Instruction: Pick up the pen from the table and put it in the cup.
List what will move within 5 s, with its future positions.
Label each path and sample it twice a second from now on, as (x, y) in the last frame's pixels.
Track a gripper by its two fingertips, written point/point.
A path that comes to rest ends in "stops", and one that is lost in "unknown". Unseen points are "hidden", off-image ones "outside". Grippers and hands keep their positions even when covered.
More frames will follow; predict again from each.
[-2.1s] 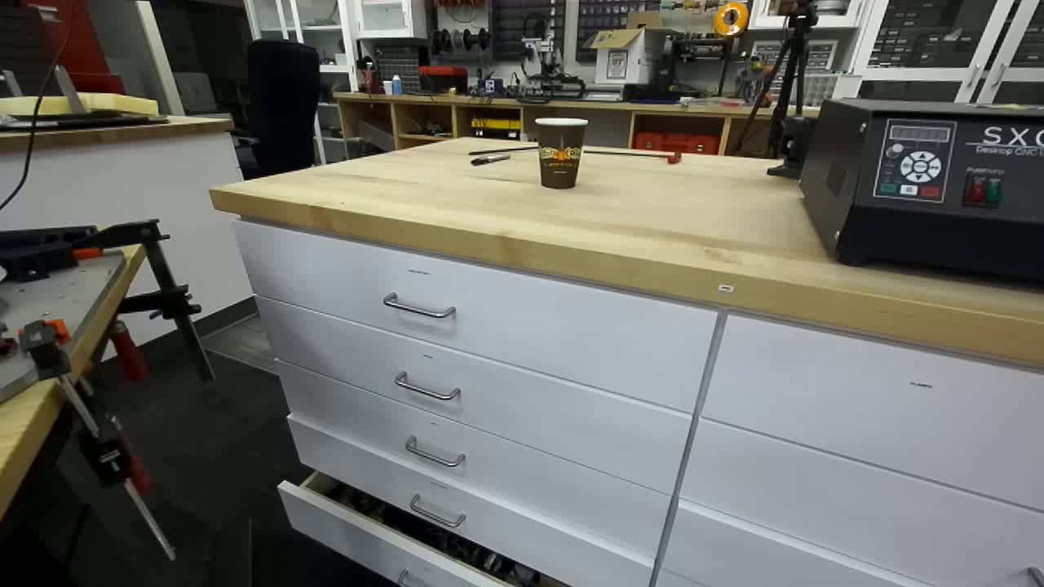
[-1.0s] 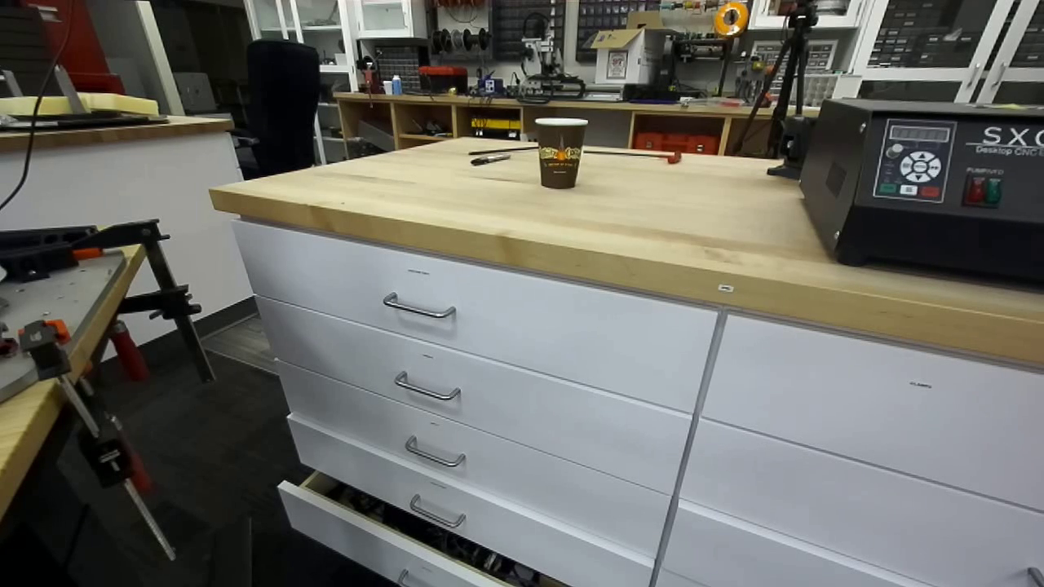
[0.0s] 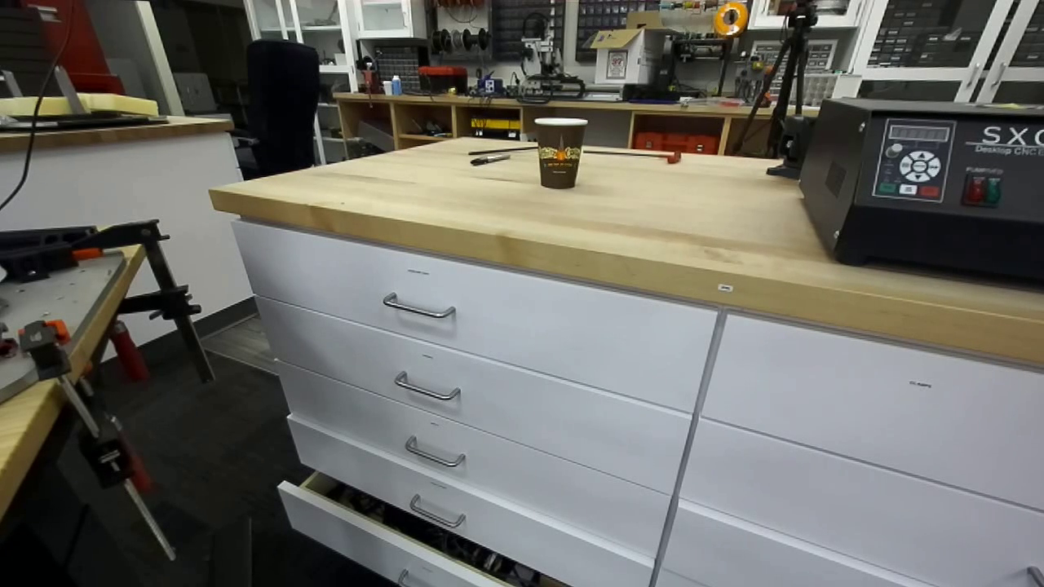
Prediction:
gripper: outside outside (462, 20)/(424, 23) (469, 58)/(432, 58) (482, 78)/(446, 77) (494, 100)/(460, 99) (494, 116)/(460, 113) (493, 133)/(459, 130) (490, 155)/(457, 150) (488, 161)/(463, 158) (489, 159)/(473, 157)

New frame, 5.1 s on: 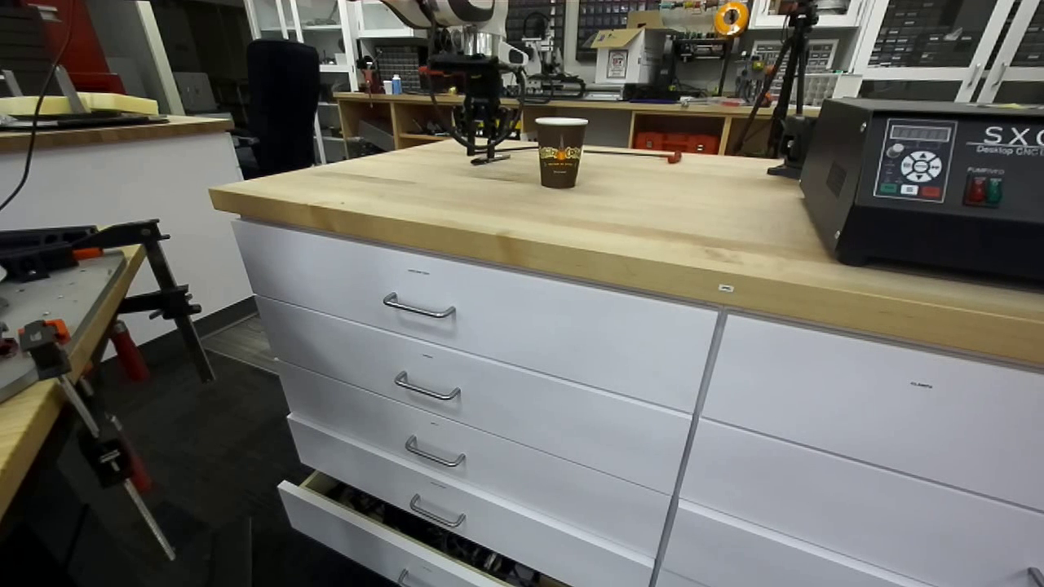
black and gray pen: (489, 160) (489, 160) (481, 158) (484, 155) (493, 124) (501, 92) (510, 68) (521, 66) (529, 66) (530, 68) (521, 74)
gripper: (489, 159)/(472, 157) (486, 167)/(462, 164) (475, 165)/(468, 164) (476, 162)/(471, 162) (487, 132)/(482, 132) (493, 88)/(488, 89) (503, 64)/(498, 65) (511, 66)/(506, 67) (522, 66)/(516, 67) (518, 68)/(513, 69) (506, 70)/(502, 71)

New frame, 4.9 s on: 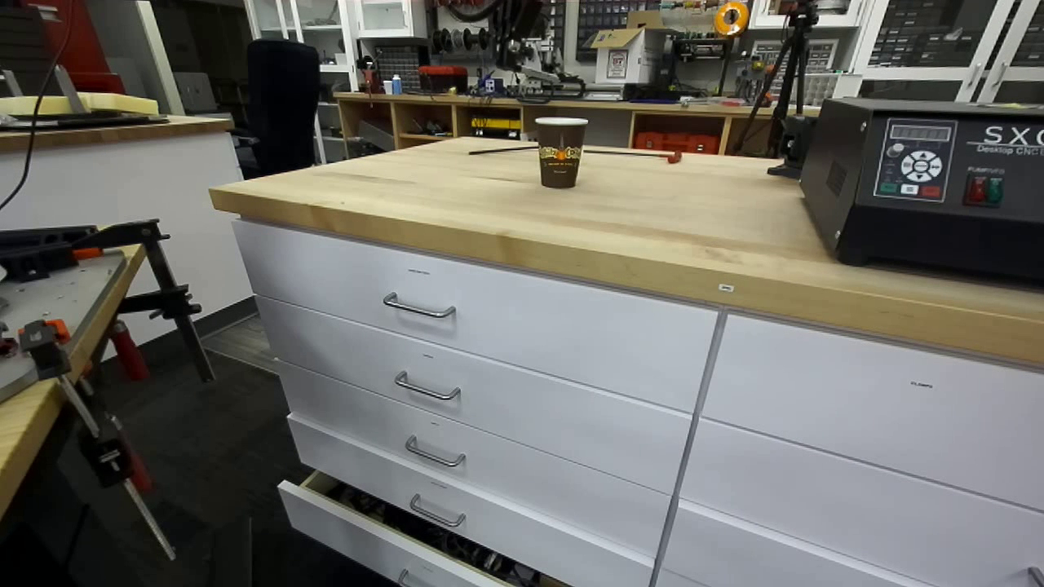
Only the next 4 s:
black and gray pen: (522, 73) (512, 79) (511, 85) (522, 98) (526, 101) (532, 101) (538, 101) (538, 108) hidden
gripper: (508, 70)/(504, 70) (489, 72)/(486, 73) (485, 76)/(483, 77) (488, 88)/(486, 90) (494, 89)/(492, 91) (501, 89)/(498, 91) (509, 91)/(506, 92) (509, 95)/(507, 97) (527, 92)/(515, 96)

